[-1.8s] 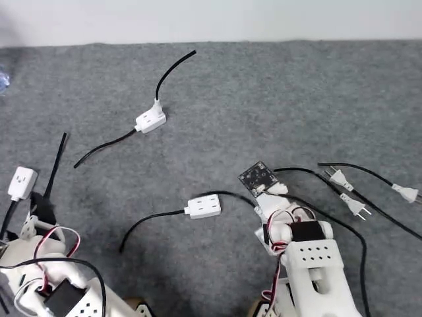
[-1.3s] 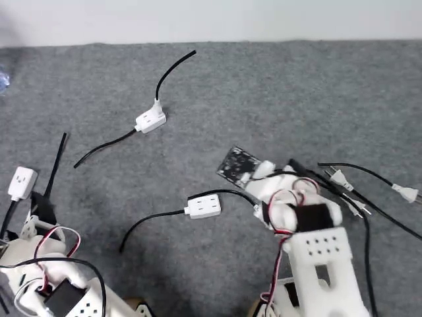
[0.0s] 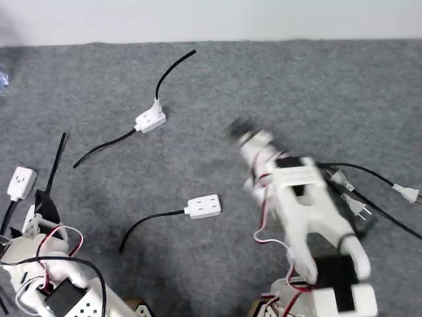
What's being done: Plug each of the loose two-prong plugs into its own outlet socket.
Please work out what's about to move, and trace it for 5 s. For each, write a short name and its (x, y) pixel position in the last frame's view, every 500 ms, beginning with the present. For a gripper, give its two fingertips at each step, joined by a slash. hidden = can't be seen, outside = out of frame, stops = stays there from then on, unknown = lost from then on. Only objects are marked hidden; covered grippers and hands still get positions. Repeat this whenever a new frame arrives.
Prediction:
white two-prong plug with black cord: hidden (274, 195) (272, 223) (274, 225) (274, 225) (274, 225) (274, 225) (276, 226) hidden hidden hidden
left gripper: (11, 227)/(38, 190) (11, 227)/(38, 190) (11, 227)/(38, 190) (11, 227)/(38, 190) (11, 227)/(40, 190) (12, 227)/(40, 191) (12, 227)/(40, 191) (12, 227)/(40, 191) (17, 225)/(47, 190) (22, 222)/(53, 190) (28, 219)/(59, 189)
right gripper: (260, 186)/(270, 180) (276, 182)/(290, 188) (274, 209)/(291, 214) (278, 213)/(295, 220) (285, 213)/(295, 228) (280, 210)/(290, 230) (280, 215)/(289, 234) (278, 217)/(286, 230) (268, 213)/(274, 226) (258, 210)/(262, 223) (248, 206)/(251, 219)

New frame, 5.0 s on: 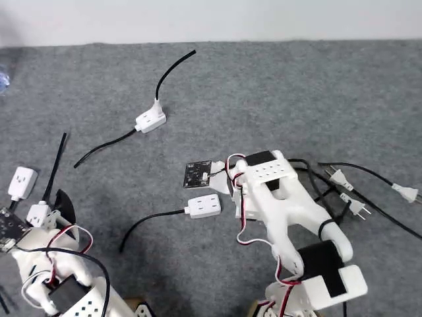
left gripper: (28, 219)/(59, 189) (28, 220)/(60, 190) (28, 220)/(61, 190) (51, 210)/(86, 185) (133, 178)/(174, 174) (151, 179)/(192, 183) (154, 179)/(194, 184) (152, 180)/(189, 186) (143, 180)/(183, 176) (110, 191)/(148, 178) (96, 195)/(134, 179)
right gripper: (248, 206)/(251, 219) (249, 207)/(251, 221) (249, 208)/(252, 222) (248, 205)/(250, 219) (238, 196)/(236, 209) (222, 200)/(220, 213) (215, 199)/(213, 213) (204, 201)/(202, 214) (213, 195)/(211, 208) (213, 197)/(214, 210) (215, 196)/(216, 209)

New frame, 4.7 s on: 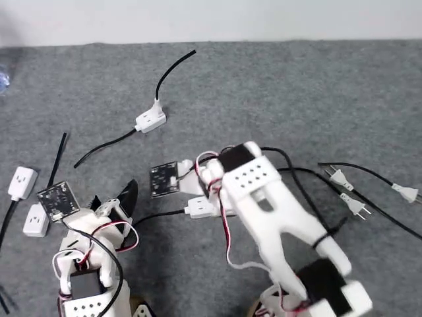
white two-prong plug with black cord: hidden hidden hidden (207, 201) (204, 203) (202, 204) (200, 201) (201, 196) (203, 195) (204, 194) (204, 191)
left gripper: (96, 195)/(134, 179) (96, 195)/(134, 179) (96, 195)/(134, 179) (96, 195)/(134, 179) (96, 195)/(134, 179) (96, 195)/(134, 179) (96, 195)/(135, 180) (102, 194)/(140, 185) (131, 192)/(160, 201) (159, 191)/(180, 217) (181, 192)/(195, 228)
right gripper: (214, 198)/(215, 211) (215, 194)/(217, 207) (212, 194)/(214, 207) (208, 194)/(211, 207) (205, 196)/(208, 209) (204, 198)/(207, 210) (202, 191)/(205, 205) (207, 180)/(211, 196) (245, 184)/(253, 194) (282, 188)/(295, 193) (304, 191)/(320, 193)

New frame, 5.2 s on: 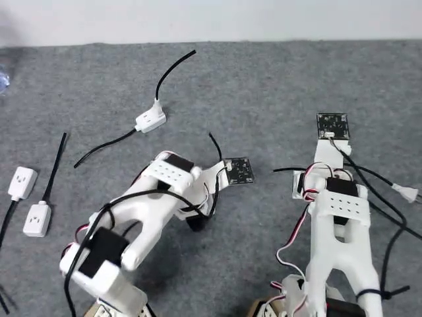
white two-prong plug with black cord: (204, 190) (205, 180) hidden (142, 112) (144, 119) (169, 141) (175, 149) stops
white outlet socket with curved black cord: (194, 205) (194, 197) hidden hidden (143, 130) (152, 138) (159, 145) stops
white outlet socket with straight black cord: (38, 219) (38, 219) (39, 218) (39, 218) (39, 218) (39, 218) (38, 217) (38, 214) (45, 214) stops
left gripper: (186, 194)/(197, 230) (189, 190)/(196, 225) (153, 135)/(164, 164) (129, 123)/(138, 144) (121, 108)/(145, 130) (3, 165)/(36, 169) (15, 217)/(44, 234) (24, 219)/(53, 240) (29, 215)/(57, 233) (31, 211)/(64, 211) (32, 211)/(69, 207)
right gripper: (304, 192)/(320, 193) (303, 193)/(319, 195) (301, 193)/(317, 195) (295, 195)/(311, 195) (288, 199)/(303, 197) (288, 199)/(303, 197) (285, 203)/(301, 200) (283, 204)/(299, 201) stops

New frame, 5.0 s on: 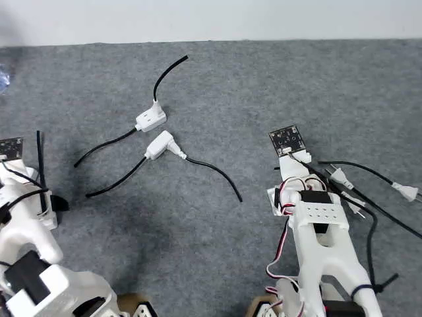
white outlet socket with straight black cord: (45, 214) (45, 213) (45, 213) hidden hidden hidden (190, 246) (189, 248) (189, 248) (189, 247) (189, 244)
left gripper: (32, 211)/(69, 207) (33, 211)/(70, 205) (36, 201)/(71, 197) (41, 179)/(70, 178) (66, 158)/(89, 166) (185, 213)/(190, 236) (188, 235)/(190, 260) (187, 238)/(191, 261) (187, 237)/(189, 262) (187, 236)/(187, 263) (186, 233)/(188, 260)
right gripper: (280, 205)/(296, 201) (280, 205)/(296, 201) (280, 205)/(296, 201) (281, 204)/(296, 200) (284, 204)/(300, 201) (315, 199)/(330, 203) (322, 199)/(337, 205) (318, 199)/(333, 203) stops

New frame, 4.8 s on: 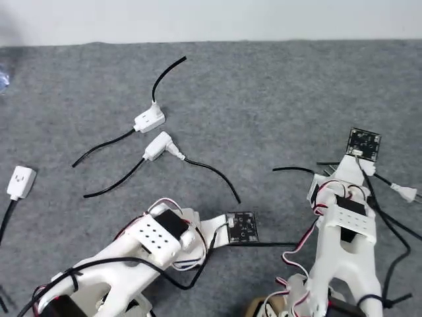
white outlet socket with straight black cord: (189, 246) (189, 242) (186, 238) (181, 232) (179, 227) (179, 227) (179, 227) (179, 227) (179, 224) (177, 218) (176, 213)
left gripper: (187, 234)/(187, 262) (186, 230)/(188, 256) (180, 226)/(184, 247) (174, 219)/(180, 237) (164, 209)/(171, 226) (148, 208)/(158, 226) (146, 215)/(157, 235) (162, 217)/(167, 240) (168, 213)/(173, 236) (163, 208)/(167, 231) (154, 205)/(160, 227)
right gripper: (318, 199)/(333, 203) (314, 197)/(330, 201) (313, 197)/(329, 201) (313, 197)/(329, 201) (312, 197)/(328, 201) (308, 199)/(324, 202) (304, 203)/(320, 205) (301, 203)/(317, 203) (300, 202)/(316, 202) (300, 202)/(316, 202) (307, 200)/(323, 199)

